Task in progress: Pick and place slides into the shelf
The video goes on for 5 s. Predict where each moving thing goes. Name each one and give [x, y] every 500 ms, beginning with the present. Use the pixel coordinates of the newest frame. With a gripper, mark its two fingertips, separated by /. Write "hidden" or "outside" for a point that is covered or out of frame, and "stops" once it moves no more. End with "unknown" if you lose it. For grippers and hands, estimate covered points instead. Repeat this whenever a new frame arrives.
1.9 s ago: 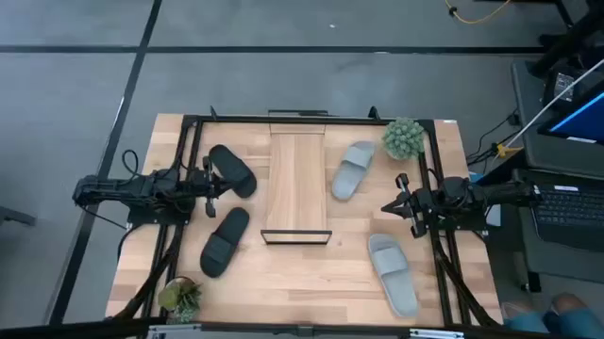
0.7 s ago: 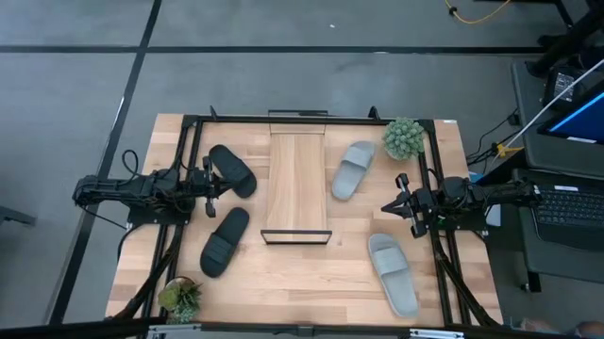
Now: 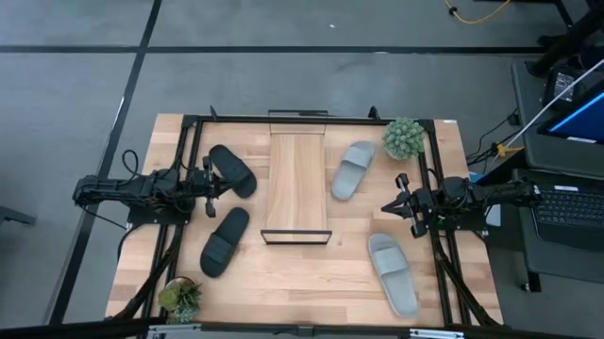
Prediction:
robot's left gripper: [239, 183]/[239, 183] [239, 183]/[239, 183] [239, 183]/[239, 183] [239, 183]/[239, 183] [239, 183]/[239, 183] [239, 183]/[239, 183] [238, 180]/[238, 180] [239, 187]/[239, 187] [239, 184]/[239, 184] [238, 181]/[238, 181] [233, 170]/[233, 170]
robot's right gripper: [382, 210]/[382, 209] [382, 210]/[382, 209] [382, 210]/[382, 209] [382, 210]/[382, 209] [382, 210]/[382, 209] [382, 210]/[382, 209] [382, 210]/[382, 209] [382, 210]/[382, 209] [382, 207]/[381, 205] [382, 190]/[382, 189] [382, 187]/[382, 186]

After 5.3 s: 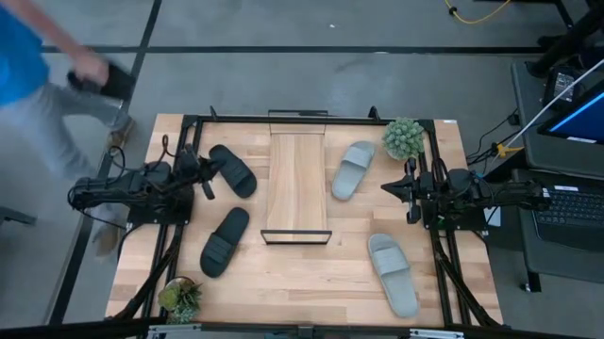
robot's left gripper: [228, 160]/[228, 160] [228, 149]/[228, 149] [234, 143]/[234, 143] [234, 148]/[234, 148] [233, 143]/[236, 147] [230, 151]/[234, 156] [232, 161]/[236, 165] [232, 169]/[237, 172] [232, 171]/[236, 174] [235, 173]/[235, 173] [237, 163]/[237, 163]

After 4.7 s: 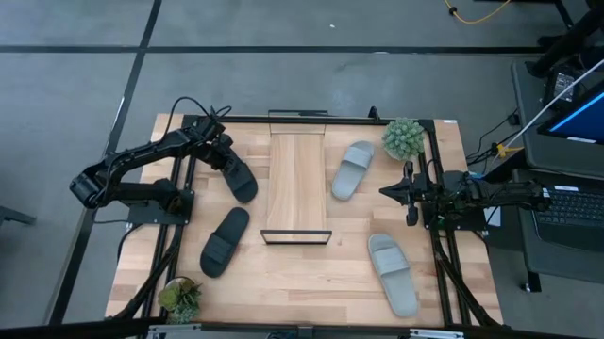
black slide sandal: [237, 173] [238, 156] [246, 145] [263, 145] [280, 144] [292, 143] [295, 142] [298, 140] stops
robot's left gripper: [237, 171]/[237, 171] [238, 152]/[238, 152] [244, 139]/[244, 139] [259, 139]/[259, 139] [282, 140]/[282, 140] [296, 143]/[296, 143] [302, 138]/[302, 138] [302, 137]/[302, 137] [300, 135]/[300, 135] [303, 136]/[303, 136] [299, 132]/[299, 132]

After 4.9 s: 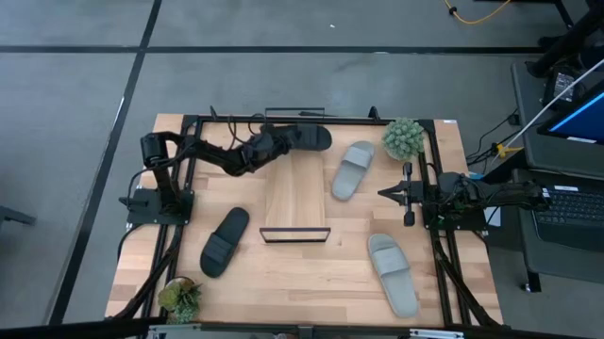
robot's left gripper: [300, 133]/[300, 133] [297, 131]/[298, 131] [296, 131]/[299, 130] [295, 130]/[298, 130] [293, 133]/[295, 133] [293, 133]/[296, 134] [293, 133]/[296, 134] [292, 131]/[296, 133] [289, 129]/[297, 133] [288, 126]/[296, 132] [292, 144]/[297, 155]

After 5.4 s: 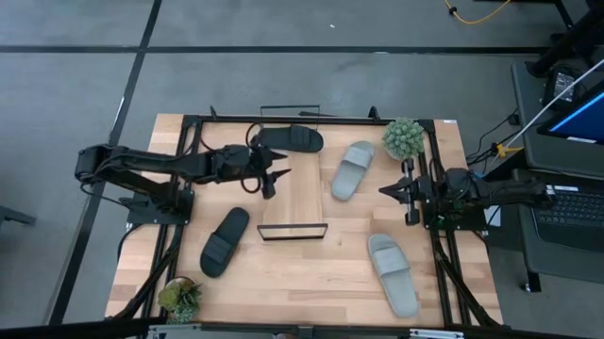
robot's left gripper: [287, 158]/[290, 170] [289, 170]/[291, 183] [280, 190]/[280, 203] [259, 208]/[258, 221] [243, 215]/[243, 226] [225, 224]/[224, 235] [222, 228]/[220, 238] [222, 234]/[221, 245] [218, 241]/[217, 251] [218, 245]/[218, 246] [220, 235]/[220, 235]
robot's right gripper: [380, 190]/[380, 190] [362, 196]/[362, 196] [358, 214]/[358, 214] [358, 219]/[358, 219] [356, 221]/[356, 221] [356, 220]/[356, 219] stops

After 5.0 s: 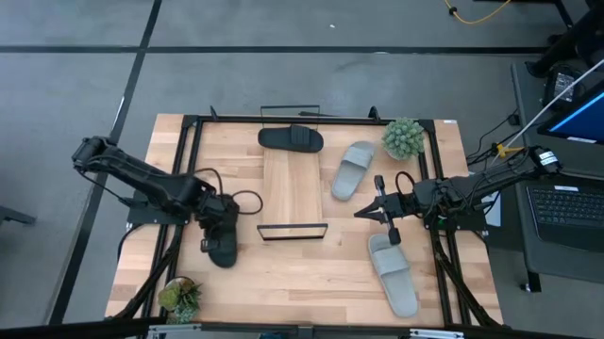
black slide sandal: [223, 232] [222, 203] [235, 175] [260, 163] [285, 166] [298, 169] [296, 167] [289, 168] [292, 172] stops
robot's left gripper: [220, 235]/[220, 235] [223, 209]/[223, 209] [234, 180]/[234, 180] [259, 163]/[259, 163] [287, 167]/[287, 167] [303, 170]/[303, 170] [299, 165]/[299, 165] [294, 167]/[294, 167] [295, 168]/[296, 168] [291, 162]/[296, 163] [292, 154]/[295, 156]

